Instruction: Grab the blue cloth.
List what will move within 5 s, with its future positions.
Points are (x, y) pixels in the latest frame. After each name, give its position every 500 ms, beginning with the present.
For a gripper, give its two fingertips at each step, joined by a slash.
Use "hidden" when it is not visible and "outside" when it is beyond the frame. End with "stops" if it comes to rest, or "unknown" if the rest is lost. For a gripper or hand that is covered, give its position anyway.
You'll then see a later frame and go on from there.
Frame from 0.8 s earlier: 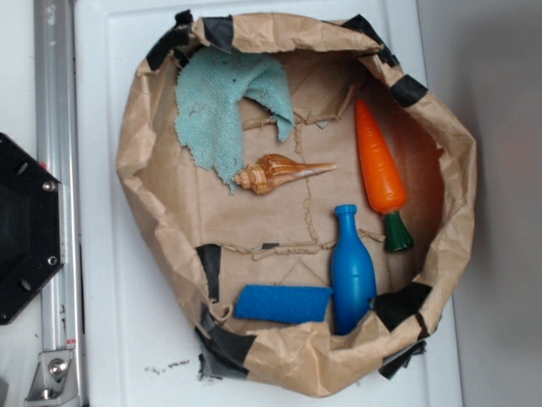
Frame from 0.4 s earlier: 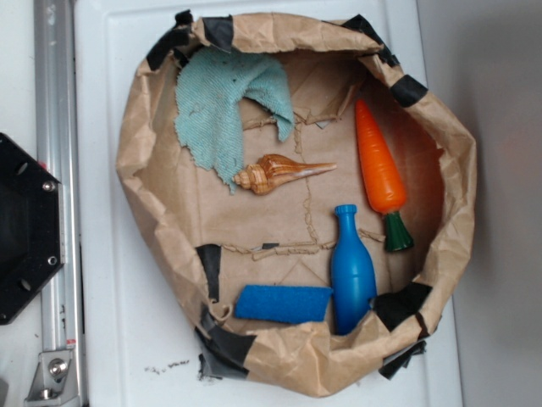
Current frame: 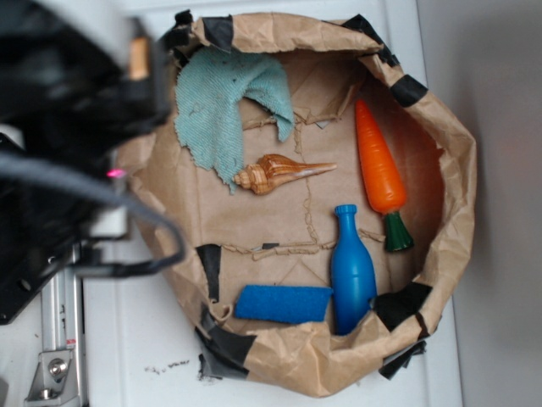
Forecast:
black robot gripper: outside outside (208, 171)/(270, 193) (203, 112)/(266, 128) (212, 142)/(274, 159) (212, 130)/(274, 148) (209, 117)/(270, 137) (212, 114)/(265, 134) (222, 114)/(255, 128) (228, 112)/(244, 120) (225, 107)/(240, 114)

